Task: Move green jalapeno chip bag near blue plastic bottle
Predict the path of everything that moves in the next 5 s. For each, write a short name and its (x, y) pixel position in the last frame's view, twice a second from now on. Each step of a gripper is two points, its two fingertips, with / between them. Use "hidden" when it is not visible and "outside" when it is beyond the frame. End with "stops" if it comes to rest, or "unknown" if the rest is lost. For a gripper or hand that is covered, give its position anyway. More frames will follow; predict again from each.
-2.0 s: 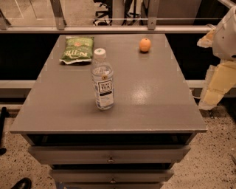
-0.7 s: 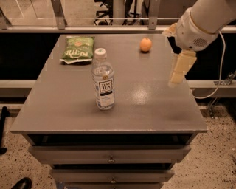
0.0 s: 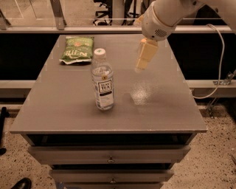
green jalapeno chip bag: (78, 50) (78, 50) (78, 50) (78, 50) (78, 50) (78, 50) (78, 50) (78, 50) (76, 48) (79, 47) (88, 46)
robot gripper: (138, 71)/(134, 24) (137, 71)/(133, 23) (126, 67)/(124, 22) (110, 63)/(113, 23) (96, 62)/(106, 28) (84, 61)/(98, 32) (76, 61)/(90, 37) (73, 61)/(85, 39) (70, 59)/(79, 45) (76, 54)/(78, 50) (84, 50)/(86, 47)

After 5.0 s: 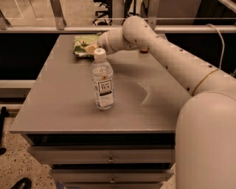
green jalapeno chip bag: (88, 46) (99, 43) (113, 46) (129, 51) (142, 59) (151, 67) (156, 75) (147, 76) (139, 77) (132, 79) (128, 84)
robot gripper: (84, 50)/(86, 47) (96, 44)/(99, 41) (112, 46)/(114, 41) (129, 51)/(132, 46) (143, 58)/(147, 53) (156, 68)/(160, 62) (164, 77)/(168, 69) (156, 79)/(160, 71) (149, 80)/(151, 72) (141, 82)/(144, 75) (135, 87)/(138, 78)

